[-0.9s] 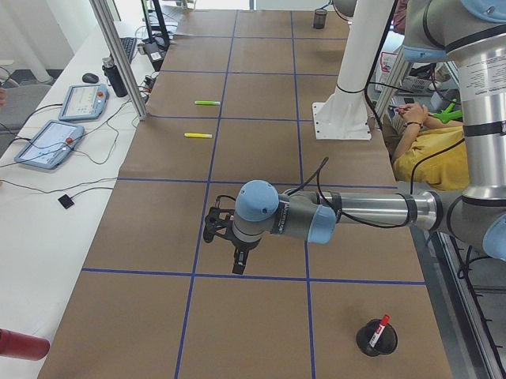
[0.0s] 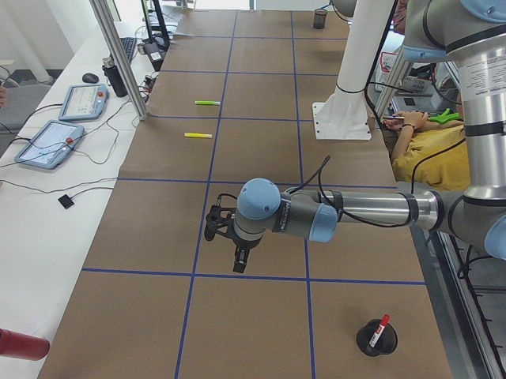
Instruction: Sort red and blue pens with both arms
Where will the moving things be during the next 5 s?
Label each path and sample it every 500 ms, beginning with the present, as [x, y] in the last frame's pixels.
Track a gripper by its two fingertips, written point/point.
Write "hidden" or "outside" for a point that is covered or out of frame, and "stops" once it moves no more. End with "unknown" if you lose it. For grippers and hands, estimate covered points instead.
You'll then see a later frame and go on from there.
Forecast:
left gripper: [237, 272]/[240, 270] [239, 272]/[241, 270] [240, 272]/[243, 270] [242, 272]/[244, 269] [244, 273]/[246, 271] [245, 275]/[248, 272] [247, 276]/[249, 274] [247, 279]/[249, 276] [246, 281]/[249, 278] [239, 278]/[241, 275] [232, 274]/[234, 272]

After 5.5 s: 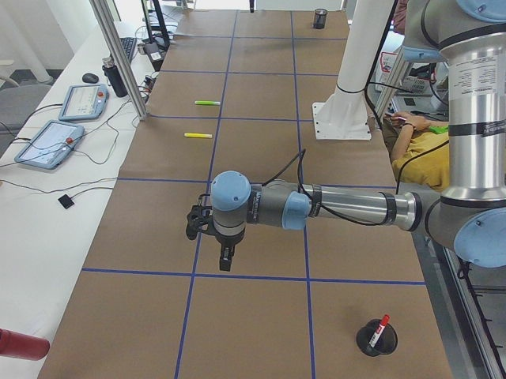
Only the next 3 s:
left gripper: [225, 271]/[226, 268] [219, 269]/[221, 267] [215, 268]/[217, 265] stops

